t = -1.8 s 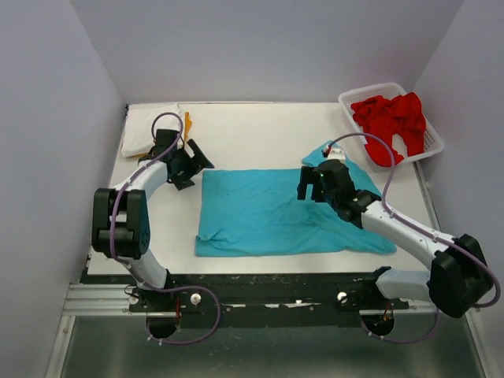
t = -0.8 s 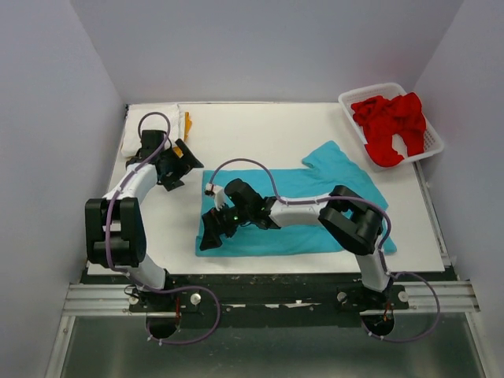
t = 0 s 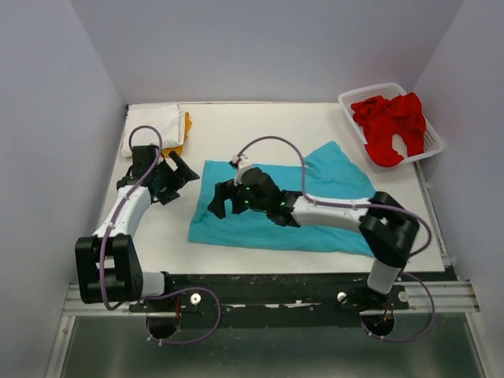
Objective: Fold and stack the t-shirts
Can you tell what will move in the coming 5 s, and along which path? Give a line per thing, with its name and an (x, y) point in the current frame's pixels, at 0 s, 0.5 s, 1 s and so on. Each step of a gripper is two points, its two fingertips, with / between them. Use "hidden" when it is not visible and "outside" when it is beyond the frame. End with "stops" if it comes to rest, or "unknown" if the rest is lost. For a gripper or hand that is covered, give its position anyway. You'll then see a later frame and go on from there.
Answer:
teal t-shirt: (288, 205) (288, 205) (295, 205) (309, 217) (311, 222) (312, 224) (312, 224) (312, 224) (312, 223) (309, 220) (306, 218)
robot's left gripper: (179, 193)/(198, 176) (209, 219)/(230, 207) (217, 228)/(237, 216) (234, 254)/(256, 245) (230, 243)/(253, 234) (213, 199)/(235, 187) (219, 183)/(240, 171) (234, 184)/(234, 184) (228, 181)/(228, 181) (219, 171)/(219, 171) (219, 172)/(219, 172)
robot's right gripper: (210, 206)/(231, 197) (294, 201)/(317, 210) (326, 196)/(344, 213) (348, 196)/(361, 217) (356, 210)/(368, 234) (359, 186)/(374, 206) (354, 184)/(371, 202) (353, 184)/(370, 202) (348, 181)/(368, 196) (326, 142)/(350, 153) (332, 147)/(350, 152)

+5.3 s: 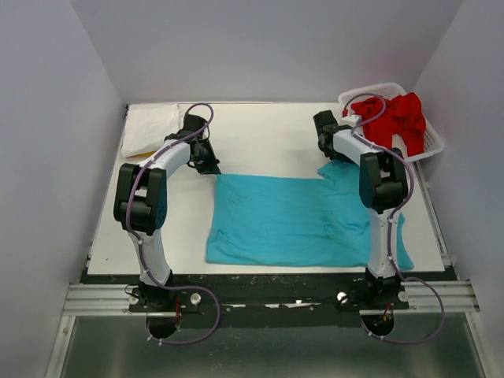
teal t-shirt: (306, 218) (304, 212) (302, 207) (302, 207) (300, 213) (297, 219) (297, 222) (298, 222) (287, 210) (261, 188) (265, 185)
robot's left gripper: (218, 172)/(219, 172) (217, 172)/(218, 171) (215, 162)/(215, 162) (215, 181)/(215, 181) (210, 207)/(210, 207) (204, 219)/(210, 216) (200, 207)/(221, 196) (227, 219)/(249, 210) (231, 241)/(251, 233) (244, 247)/(265, 238) (252, 248)/(278, 245)
robot's right gripper: (343, 158)/(357, 161) (349, 159)/(350, 159) (346, 143)/(347, 143) (356, 157)/(356, 157) (369, 187)/(370, 187) (368, 216)/(373, 221) (347, 186)/(366, 205) (334, 201)/(355, 218) (309, 168)/(329, 180) (256, 129)/(274, 133) (266, 118)/(287, 120)

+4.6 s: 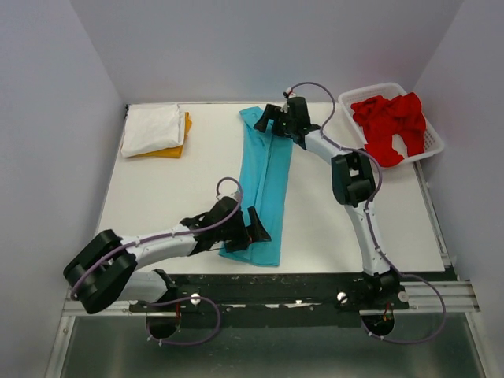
teal t-shirt: (262, 187) (266, 184) (268, 183) (267, 183) (266, 186) (266, 190) (266, 185) (266, 172) (265, 164) stops
robot's left gripper: (249, 246)/(270, 238) (251, 247)/(277, 245) (216, 247)/(240, 239) (234, 249)/(240, 247) (237, 256)/(237, 256) (237, 262)/(237, 262) (247, 238)/(247, 238) (243, 191)/(244, 191) (241, 170)/(242, 170) (236, 171)/(250, 166) (226, 179)/(249, 171)
robot's right gripper: (255, 128)/(273, 131) (270, 115)/(292, 117) (275, 149)/(300, 148) (277, 215)/(301, 216) (282, 258)/(293, 260) (289, 270)/(289, 270) (287, 242)/(288, 242) (289, 191)/(289, 191) (289, 173)/(290, 173) (281, 167)/(292, 170) (277, 173)/(297, 178)

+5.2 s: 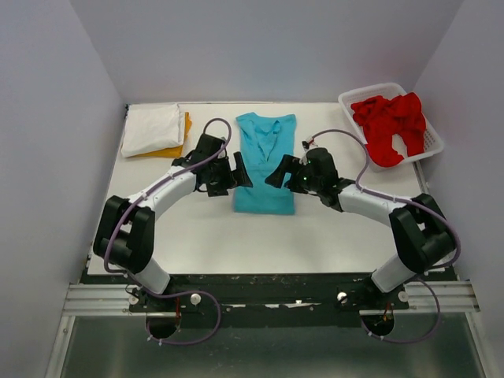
teal t-shirt: (265, 164) (269, 172) (276, 199) (276, 199) (276, 199) (276, 202) (274, 212) (275, 196) (275, 183) (276, 179) (276, 175)
robot's left gripper: (229, 192)/(252, 184) (244, 206)/(265, 199) (246, 239)/(269, 235) (233, 252)/(254, 249) (247, 252)/(251, 251) (249, 254)/(250, 254) (244, 265)/(245, 265) (250, 207)/(251, 207) (252, 174)/(253, 174) (254, 157)/(255, 156) (257, 147)/(257, 146)
robot's right gripper: (266, 180)/(284, 184) (270, 202)/(286, 207) (283, 228)/(300, 232) (294, 244)/(309, 250) (296, 249)/(303, 252) (300, 256)/(300, 256) (302, 262)/(302, 262) (303, 213)/(304, 213) (307, 175)/(308, 176) (307, 162)/(307, 162) (307, 156)/(307, 156)

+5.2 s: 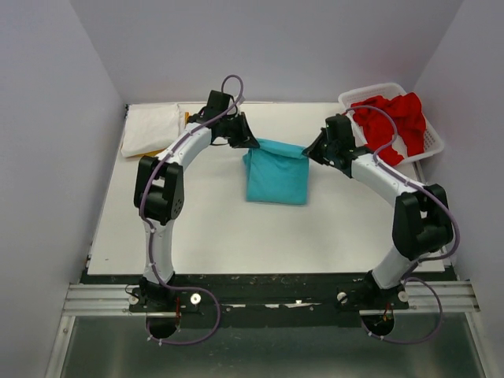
teal t-shirt: (276, 172) (275, 171) (274, 172) (274, 178) (276, 189) (277, 197) (274, 200) (264, 193) (253, 186) (226, 162) (188, 126)
robot's left gripper: (257, 145)/(257, 145) (244, 143)/(263, 135) (256, 153)/(276, 146) (248, 181)/(267, 173) (253, 196)/(275, 192) (240, 196)/(263, 190) (254, 205)/(262, 203) (271, 206)/(272, 206) (249, 190)/(250, 190) (203, 144)/(204, 144) (174, 108)/(175, 109)
robot's right gripper: (305, 153)/(306, 153) (296, 131)/(315, 144) (281, 135)/(295, 147) (280, 155)/(294, 168) (285, 180)/(300, 191) (319, 172)/(336, 187) (319, 178)/(337, 192) (321, 177)/(340, 191) (326, 177)/(345, 190) (330, 177)/(351, 191) (332, 178)/(353, 192)

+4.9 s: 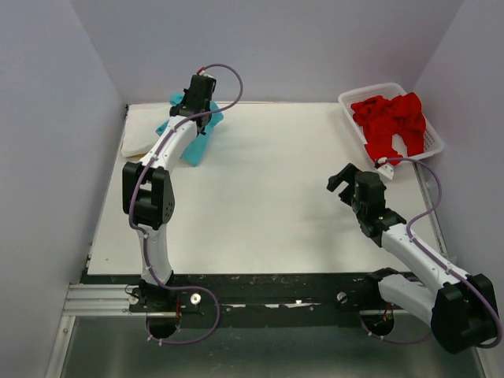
teal t-shirt: (191, 128) (176, 115) (166, 106) (161, 125) (157, 126) (156, 126) (156, 126) (156, 126) (156, 126) (156, 126) (154, 120)
robot's left gripper: (180, 115)/(181, 115) (165, 101)/(166, 102) (153, 90)/(154, 91) (141, 117)/(142, 117) (123, 124)/(147, 117) (112, 141)/(133, 124) (138, 129)/(157, 115) (144, 133)/(157, 124) (147, 127)/(151, 125) (147, 115)/(148, 115) (137, 95)/(137, 95)

